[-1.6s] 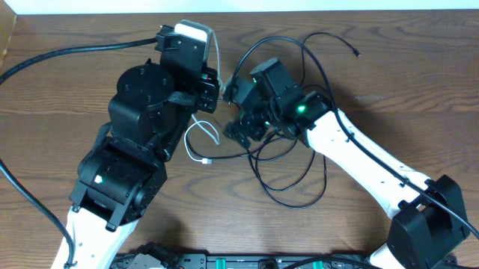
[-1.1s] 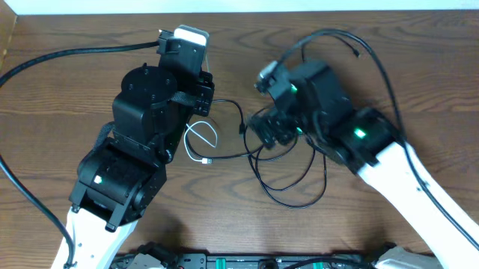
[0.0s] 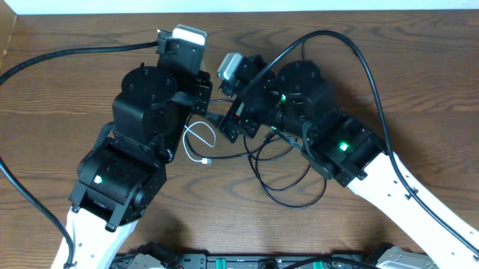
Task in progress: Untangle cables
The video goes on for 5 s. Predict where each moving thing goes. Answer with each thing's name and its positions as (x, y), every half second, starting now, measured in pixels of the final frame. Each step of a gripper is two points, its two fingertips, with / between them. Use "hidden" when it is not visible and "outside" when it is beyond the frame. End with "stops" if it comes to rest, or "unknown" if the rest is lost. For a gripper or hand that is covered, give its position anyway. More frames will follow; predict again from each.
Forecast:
white cable: (202, 106) (199, 107) (197, 109) (204, 117) (245, 115) (398, 76) (466, 103) (466, 123) (463, 137) (455, 137) (453, 138)
robot's left gripper: (188, 49)/(191, 50) (196, 48)/(198, 49) (190, 55)/(192, 55) (203, 61)/(204, 60) (159, 73)/(203, 60) (135, 94)/(183, 81) (148, 103)/(195, 96) (161, 121)/(207, 120) (168, 124)/(213, 127) stops
robot's right gripper: (201, 112)/(226, 70) (194, 113)/(218, 70) (195, 108)/(220, 66) (206, 82)/(206, 82) (238, 68)/(238, 68) outside outside outside outside (400, 97)/(431, 113) (427, 121)/(427, 121)

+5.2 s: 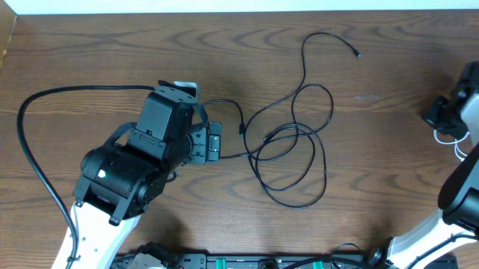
long black cable: (298, 120) (298, 120) (298, 120) (298, 120) (298, 120) (298, 120) (290, 118) (302, 108) (344, 97) (347, 100) (349, 102)
short black cable: (260, 149) (260, 149) (260, 149) (260, 149) (260, 149) (260, 149) (245, 146) (265, 139) (337, 132) (337, 135) (337, 137)
robot's left gripper: (171, 126)/(215, 130) (171, 126)/(215, 130) (171, 126)/(215, 130) (173, 118)/(218, 123) (169, 116)/(214, 120) (168, 116)/(214, 120) (168, 118)/(213, 123) (167, 121)/(212, 125) (167, 122)/(212, 127) stops
robot's right gripper: (441, 126)/(441, 126) outside outside (390, 98)/(410, 115) (306, 138)/(332, 125) (299, 162)/(332, 158) (284, 164)/(292, 164) (319, 142)/(319, 142) (394, 117)/(394, 117) (324, 128)/(355, 127) (329, 119)/(364, 122)

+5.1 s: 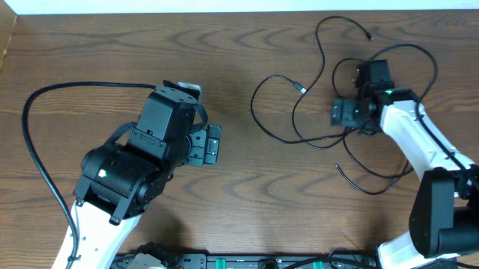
long black cable: (349, 102) (349, 102) (349, 102) (340, 98) (329, 109) (318, 99) (320, 88) (338, 96) (334, 112) (332, 116) (332, 116)
short black cable: (337, 137) (337, 137) (337, 137) (334, 139) (317, 142) (314, 141) (281, 137) (286, 140) (290, 142) stops
robot's left gripper: (168, 124)/(213, 132) (185, 122)/(227, 134) (194, 124)/(234, 138) (195, 124)/(234, 139) (196, 121)/(236, 136) (197, 121)/(236, 136) (198, 122)/(237, 137) (198, 123)/(237, 137) (231, 132)/(260, 159) (237, 133)/(263, 164) (235, 136)/(262, 165)
robot's right gripper: (339, 115)/(374, 122) (374, 89)/(397, 103) (356, 95)/(375, 111) (341, 100)/(341, 101) (325, 125)/(325, 125) (347, 45)/(347, 45) outside (440, 31)/(440, 31) (391, 91)/(447, 99) (334, 123)/(370, 115) (309, 142)/(327, 136)

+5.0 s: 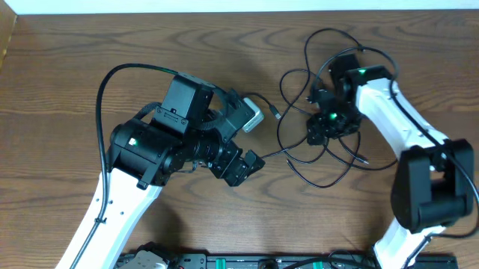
long black cable: (332, 116) (332, 116) (332, 116) (331, 117) (337, 76) (335, 50) (371, 101) (410, 160) (427, 151) (443, 142) (426, 146)
short black cable: (290, 142) (290, 142) (290, 142) (290, 142) (294, 123) (290, 92) (289, 84) stops
robot's left gripper: (235, 136)/(262, 165) (234, 139)/(261, 168) (234, 139)/(261, 168) (234, 139)/(261, 168) (234, 139)/(261, 168) (234, 139)/(261, 168) (235, 138)/(262, 167) (233, 144)/(260, 172) (230, 151)/(257, 178) stops
robot's right gripper: (309, 142)/(327, 136) (313, 135)/(330, 132) (316, 135)/(333, 133) (322, 141)/(322, 141) (331, 61)/(331, 61) outside outside outside outside outside outside

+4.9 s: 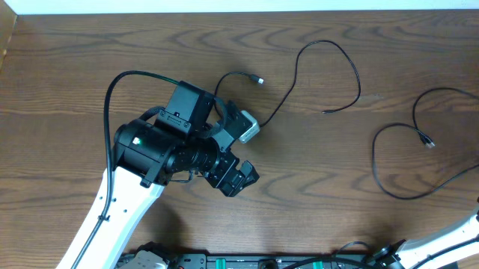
long black cable: (427, 146) (424, 146) (424, 146) (424, 146) (426, 143) (441, 134) (454, 128) (452, 127) (452, 127) (452, 127) (453, 118)
robot's right gripper: outside (464, 80)/outside (394, 108)/(428, 122) (361, 143)/(394, 156) (364, 149)/(364, 149) (459, 81)/(459, 81) outside (466, 93)/outside (453, 126)/outside (450, 134)/(468, 156) (457, 140)/(457, 140)

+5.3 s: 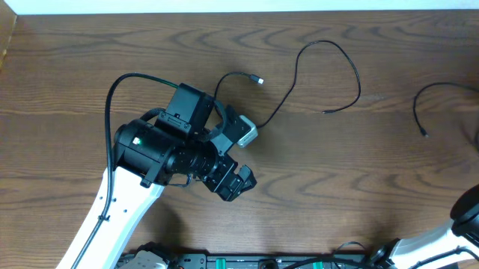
long black cable: (454, 111) (463, 125) (465, 139) stops
short black cable: (289, 84) (289, 84) (289, 84) (289, 84) (289, 84) (289, 84) (289, 84) (289, 84) (290, 86) (293, 97) (294, 101)
robot's left gripper: (227, 158)/(254, 184) (227, 158)/(254, 185) (229, 151)/(256, 178) (198, 131)/(237, 143) (193, 132)/(233, 141) (193, 133)/(233, 142) (192, 134)/(233, 143) stops
robot's right gripper: outside outside outside (356, 64)/(394, 61) (291, 70)/(318, 88) (285, 82)/(308, 104) (272, 85)/(289, 104) (283, 86)/(294, 98) (293, 91)/(302, 98) (305, 111)/(310, 115) (318, 120)/(318, 120)

